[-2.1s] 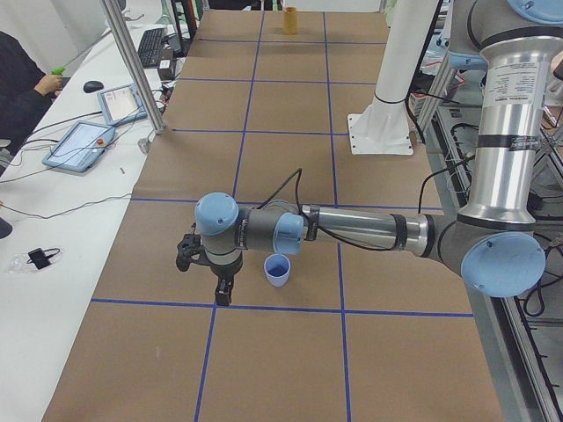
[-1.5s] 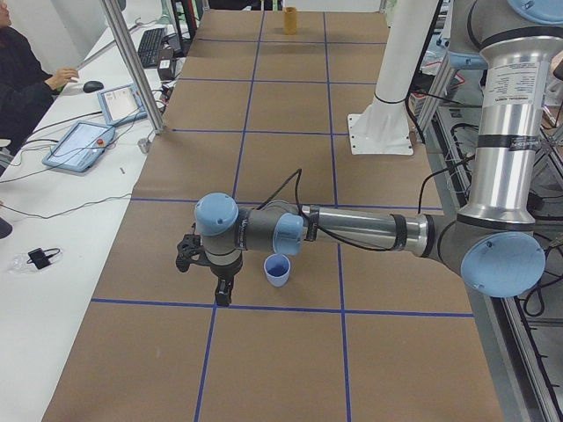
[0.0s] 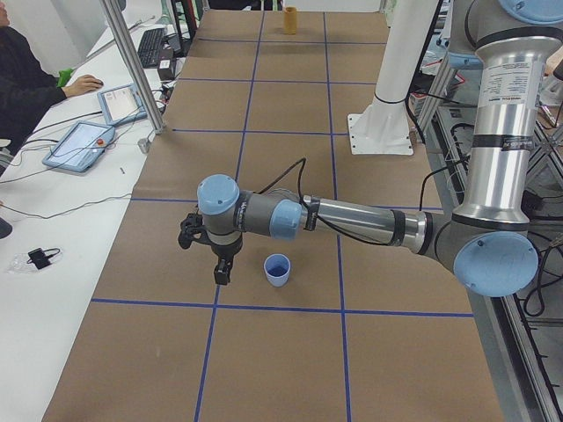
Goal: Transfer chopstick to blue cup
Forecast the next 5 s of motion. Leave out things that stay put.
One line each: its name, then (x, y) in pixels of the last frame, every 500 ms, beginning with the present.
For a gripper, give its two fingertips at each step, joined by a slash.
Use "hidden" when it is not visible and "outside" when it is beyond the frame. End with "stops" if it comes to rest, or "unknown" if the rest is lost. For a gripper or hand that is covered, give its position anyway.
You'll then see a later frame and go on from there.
blue cup: (277, 270) (277, 270) (277, 270) (277, 270) (277, 270) (276, 267) (275, 262) (267, 250) (254, 210) (248, 156) (245, 119)
robot's left gripper: (225, 282)/(234, 253) (243, 275)/(251, 247) (268, 296)/(273, 267) (267, 293)/(272, 265) (262, 291)/(268, 264) (266, 291)/(272, 265) (271, 285)/(273, 276) (262, 258)/(262, 257) (224, 194)/(224, 193) (237, 137)/(237, 136) (246, 124)/(246, 123)

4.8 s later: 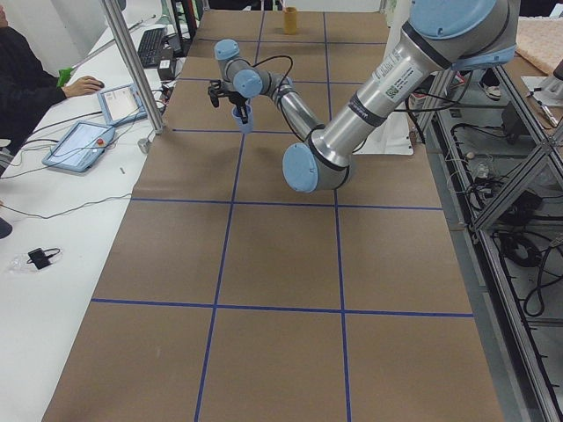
blue cup: (244, 119) (249, 120) (253, 121) stops
robot's left gripper: (245, 123)/(245, 123) (249, 125)/(249, 124) (256, 124)/(256, 123) (258, 120)/(256, 111) (247, 113)/(243, 96) (246, 114)/(243, 97) (247, 117)/(243, 100) stops

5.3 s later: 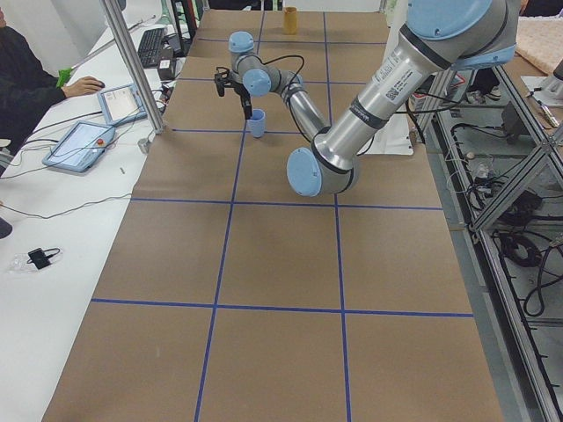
robot's left gripper: (247, 119)/(243, 102) (248, 118)/(244, 101) (248, 117)/(244, 100) (249, 116)/(245, 99) (249, 119)/(246, 101) (249, 120)/(245, 102) (245, 118)/(242, 101) (220, 135)/(221, 117) (204, 164)/(208, 144) (200, 188)/(206, 166) (201, 198)/(208, 176)
robot's right gripper: outside outside outside outside outside outside outside outside outside (237, 23)/(238, 22) (236, 47)/(236, 46)

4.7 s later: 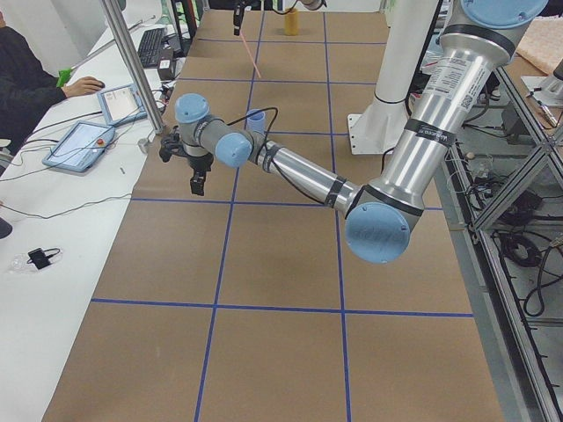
pink chopstick: (250, 55) (248, 70) (247, 84) (246, 96) (249, 101) (252, 105) (248, 110) stops
robot's left gripper: (201, 194)/(207, 172) (200, 202)/(207, 180) (199, 206)/(206, 184) (199, 207)/(206, 185) (200, 209)/(207, 187) (200, 209)/(207, 187) (200, 209)/(207, 187) (200, 210)/(207, 187) (202, 216)/(208, 193) (202, 231)/(208, 206) (213, 275)/(222, 248)
robot's right gripper: (237, 32)/(238, 31) (237, 58)/(237, 57) (232, 71)/(232, 70) (237, 80)/(237, 79) (241, 86)/(241, 85) (242, 92)/(242, 91) (240, 93)/(240, 85) (231, 65)/(232, 57) (234, 26)/(234, 19) (255, 3)/outside (270, 0)/outside

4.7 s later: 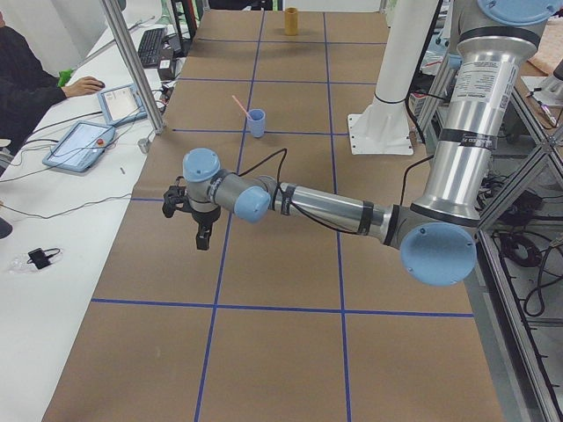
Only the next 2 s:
robot's left gripper: (205, 247)/(212, 222) (218, 293)/(227, 264) (223, 313)/(230, 283) (218, 301)/(224, 270) (219, 293)/(225, 262)

